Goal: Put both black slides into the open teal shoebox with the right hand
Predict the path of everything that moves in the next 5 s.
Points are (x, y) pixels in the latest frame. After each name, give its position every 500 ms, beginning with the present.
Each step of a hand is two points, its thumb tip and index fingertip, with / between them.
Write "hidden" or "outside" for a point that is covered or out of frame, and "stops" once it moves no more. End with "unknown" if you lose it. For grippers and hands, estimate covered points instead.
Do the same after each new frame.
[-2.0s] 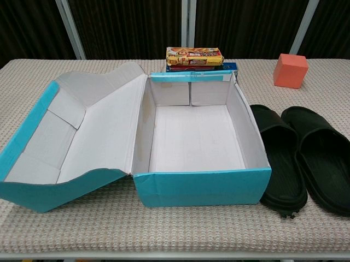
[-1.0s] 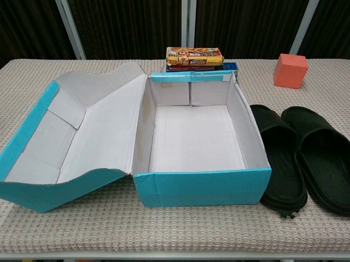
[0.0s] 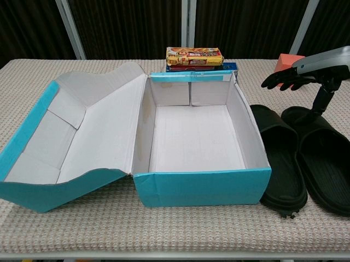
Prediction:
black slide with frayed heel: (277, 158) (277, 158) (277, 158) (277, 158) (277, 157) (276, 157) (277, 153) (281, 133) (313, 81) (279, 50) (244, 46)
right robot hand: (295, 122)/(262, 86) (284, 132)/(254, 100) (275, 133)/(247, 102) (274, 132)/(248, 103) (273, 132)/(250, 106) (274, 130)/(253, 108) (276, 125)/(254, 105) (287, 103)/(263, 81) (330, 40)/(307, 18) (297, 16)/(279, 5) (262, 26)/(248, 0)

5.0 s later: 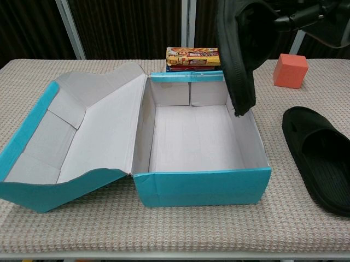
black slide with frayed heel: (244, 46) (195, 74) (162, 96) (150, 104) (147, 111) (152, 113) (161, 115) (168, 124) (166, 128) (176, 128) (176, 129)
right robot hand: (262, 26)/(248, 0) (211, 57)/(191, 26) (179, 75)/(162, 49) (168, 85)/(151, 58) (166, 95)/(148, 66) (174, 104)/(153, 71) (182, 109)/(156, 74) (184, 114)/(156, 82) (183, 119)/(156, 86) (179, 108)/(162, 65) (191, 86)/(175, 34)

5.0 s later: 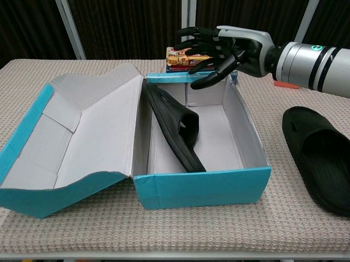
black slide: (322, 159) (322, 159) (322, 159) (322, 159) (322, 159) (323, 158) (320, 157) (311, 130) (290, 57) (250, 68) (222, 98)
right robot hand: (191, 86)/(175, 34) (239, 74)/(216, 21) (320, 111)/(279, 77) (333, 131)/(286, 100) (332, 135)/(283, 107) (335, 136)/(293, 111) (330, 133)/(293, 108) (327, 105)/(293, 76) (314, 34)/(293, 0) (270, 48)/(246, 12) (238, 80)/(212, 39)

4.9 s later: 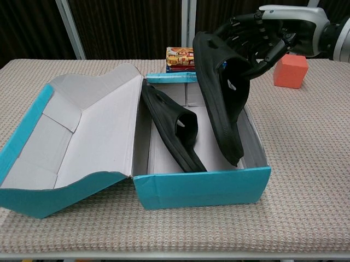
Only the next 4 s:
black slide: (223, 96) (219, 109) (217, 117) (217, 124) (220, 127) (215, 128) (215, 128) (216, 131) (217, 130)
right robot hand: (238, 76)/(213, 35) (236, 94)/(208, 55) (231, 99)/(204, 59) (230, 107)/(204, 69) (234, 109)/(206, 74) (246, 109)/(207, 62) (229, 82)/(195, 31) (214, 108)/(181, 62) (214, 103)/(182, 57)

